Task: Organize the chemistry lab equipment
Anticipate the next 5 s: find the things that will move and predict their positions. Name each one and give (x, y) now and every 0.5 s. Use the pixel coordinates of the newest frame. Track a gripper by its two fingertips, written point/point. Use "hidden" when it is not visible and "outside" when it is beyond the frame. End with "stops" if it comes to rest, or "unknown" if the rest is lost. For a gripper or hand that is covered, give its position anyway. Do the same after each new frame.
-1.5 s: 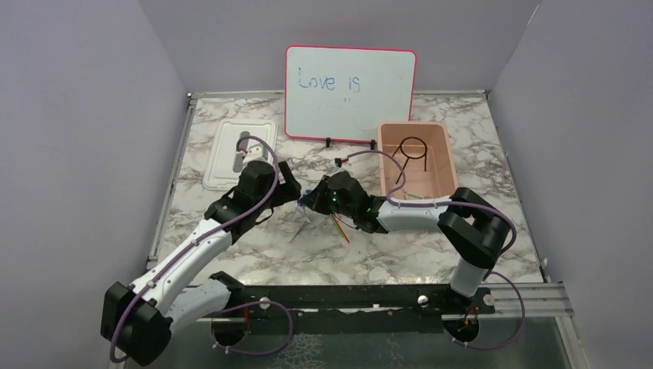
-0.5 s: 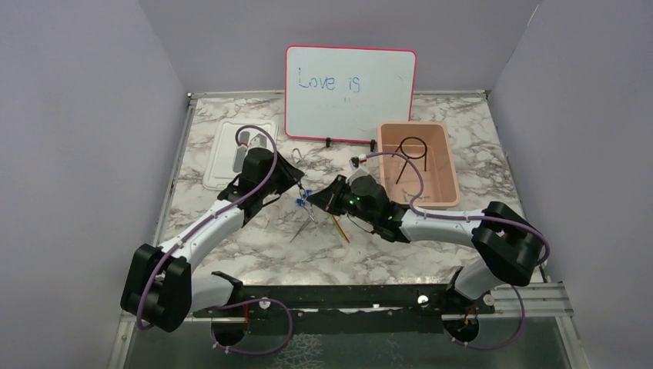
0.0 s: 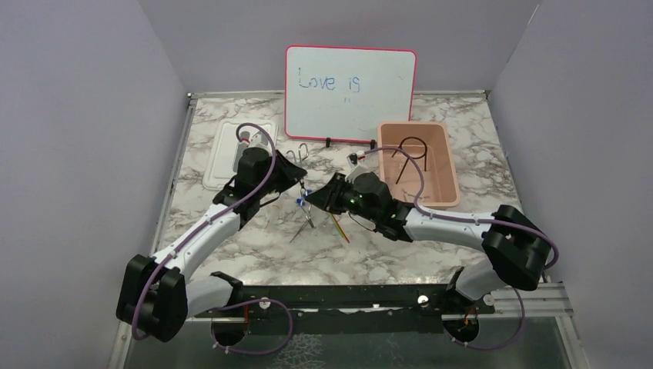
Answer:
metal crucible tongs: (303, 182) (317, 173) (330, 164) (378, 142) (396, 150) (392, 165) (390, 174) stops
robot's left gripper: (302, 172)/(305, 171) (305, 167)/(308, 166) (296, 165)/(313, 161) (291, 155)/(311, 158) (293, 165)/(313, 168) (293, 167)/(313, 171) (292, 168)/(312, 172) (287, 169)/(309, 172) (275, 175)/(297, 174) stops
robot's right gripper: (307, 196)/(310, 197) (299, 181)/(302, 182) (318, 177)/(318, 177) (377, 138)/(377, 138) (396, 152)/(397, 152) (391, 172)/(391, 172) (387, 177)/(393, 179) (385, 153)/(393, 155) (334, 192)/(344, 189) (332, 218)/(342, 214) (333, 215)/(334, 215)

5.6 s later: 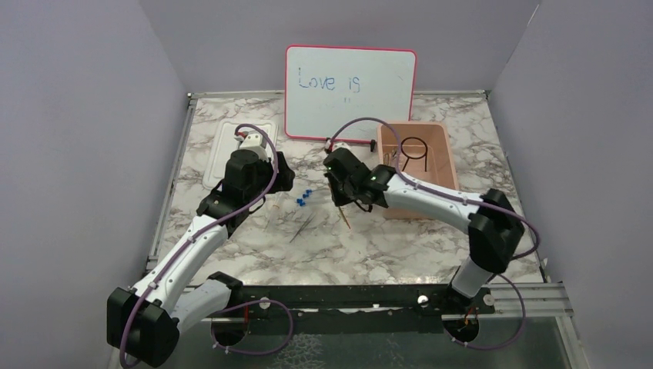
multicolored plastic spatulas: (339, 207) (390, 147) (395, 175) (392, 186) stops
thin metal tweezers: (301, 228) (301, 228) (301, 228) (301, 228) (301, 228) (301, 228) (301, 228) (304, 227) (309, 223) (319, 208) hidden
robot's left gripper: (271, 173)/(293, 172) (270, 173)/(293, 172) (270, 173)/(293, 172) (271, 173)/(293, 172) (271, 174)/(294, 173) (252, 173)/(276, 167) (242, 175)/(266, 167) (240, 175)/(264, 167) (240, 175)/(264, 167) (240, 175)/(265, 167) (245, 174)/(270, 167)
robot's right gripper: (335, 197)/(335, 197) (385, 143)/(385, 143) (396, 162)/(397, 162) (392, 169)/(397, 170) (381, 153)/(388, 153) (321, 210)/(331, 208) (297, 230)/(312, 227) (302, 225)/(306, 224) (309, 222)/(309, 222) (324, 185)/(324, 185) (397, 149)/(397, 149)

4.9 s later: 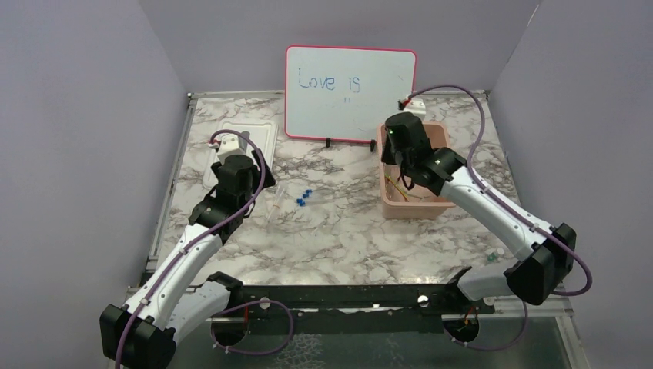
clear plastic pipettes: (276, 205) (276, 205) (276, 205) (276, 205) (276, 205) (276, 205) (274, 191) (311, 157) (336, 150) stops
robot's left gripper: (243, 175)/(268, 167) (255, 172)/(279, 167) (259, 176)/(283, 173) (272, 195)/(291, 194) (274, 199)/(289, 199) (274, 206)/(283, 206) (280, 189)/(286, 189) (312, 153)/(316, 152) (339, 147)/(342, 146) stops
robot's right gripper: (388, 147)/(388, 147) (399, 170)/(400, 170) (387, 175)/(395, 176) (394, 161)/(402, 162) (400, 163)/(407, 163) (400, 163)/(406, 164) (397, 163)/(403, 164) (379, 165)/(386, 165) (352, 169)/(361, 167) (347, 166)/(356, 163) (339, 171)/(347, 168)

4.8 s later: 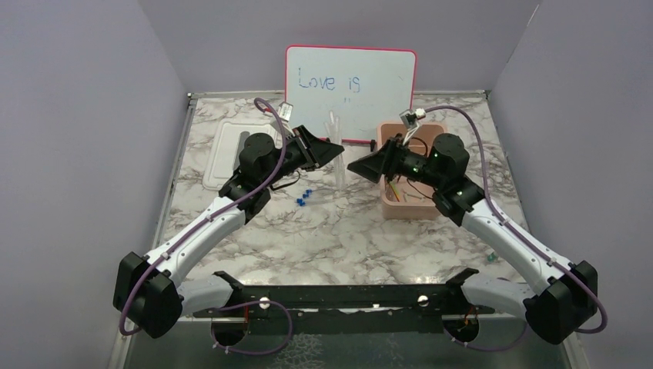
clear plastic pipettes: (337, 152) (337, 152) (338, 152) (344, 150) (374, 141) (388, 157) (392, 172) stops
robot's left gripper: (340, 148)/(343, 147) (341, 149)/(344, 148) (341, 150)/(344, 150) (336, 152)/(346, 150) (300, 155)/(323, 155) (282, 162)/(308, 164) (285, 166)/(311, 168) (286, 167)/(311, 169) (278, 164)/(304, 164) (250, 159)/(276, 153) (249, 160)/(275, 154)
robot's right gripper: (349, 165)/(357, 161) (334, 171)/(342, 168) (332, 168)/(339, 164) (334, 168)/(335, 167) (364, 155)/(367, 155) (389, 170)/(394, 170) (387, 179)/(397, 180) (389, 159)/(399, 160) (334, 176)/(345, 171) (315, 199)/(324, 192) (314, 203)/(322, 195)

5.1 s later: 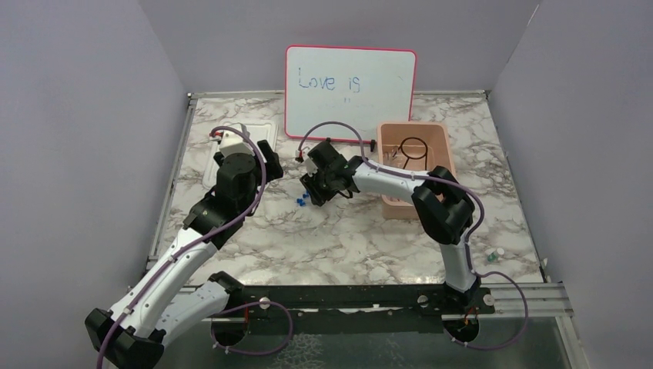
blue-capped test tube: (311, 206) (311, 206) (311, 206) (315, 208) (313, 195) (311, 189) stops
robot's left gripper: (250, 160)/(276, 154) (250, 161)/(276, 154) (251, 161)/(277, 155) (250, 162)/(276, 155) (272, 165)/(301, 160) (310, 173)/(325, 171) (318, 176)/(320, 176) (289, 173)/(293, 173) (250, 174)/(253, 173) (249, 181)/(253, 180) (250, 184)/(253, 183)
robot's right gripper: (313, 203)/(321, 196) (318, 206)/(323, 201) (314, 209)/(318, 204) (319, 213)/(320, 210) (321, 199)/(323, 197) (320, 186)/(321, 184) (320, 186)/(321, 184) (319, 188)/(328, 178) (327, 208)/(336, 200) (333, 210)/(341, 202) (333, 209)/(342, 202)

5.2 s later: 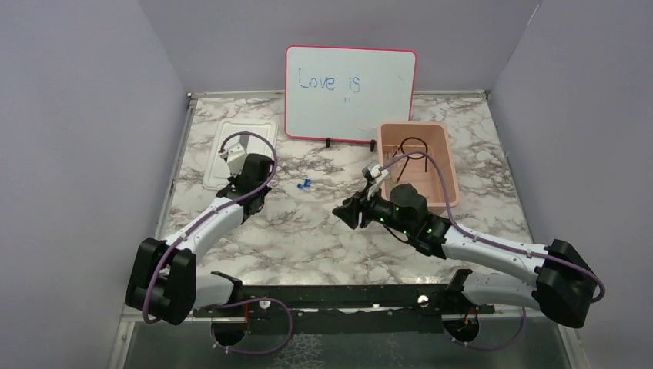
blue-capped test tube: (310, 189) (310, 189) hidden hidden (278, 197) (278, 197) hidden hidden hidden hidden hidden
robot's left gripper: (255, 186)/(257, 185) (271, 194)/(274, 193) (270, 196)/(280, 193) (256, 172)/(278, 164) (227, 154)/(253, 146) (227, 161)/(253, 154) (226, 162)/(252, 156) (184, 140)/(214, 129) (178, 147)/(207, 134) (181, 150)/(210, 138) (181, 152)/(211, 141)
robot's right gripper: (333, 209)/(342, 202) (334, 209)/(343, 201) (335, 209)/(344, 203) (319, 205)/(328, 200) (278, 220)/(289, 218) (275, 214)/(283, 214) (282, 209)/(292, 208) (266, 180)/(282, 177) (267, 182)/(281, 177) (276, 189)/(286, 185) (272, 189)/(282, 185)

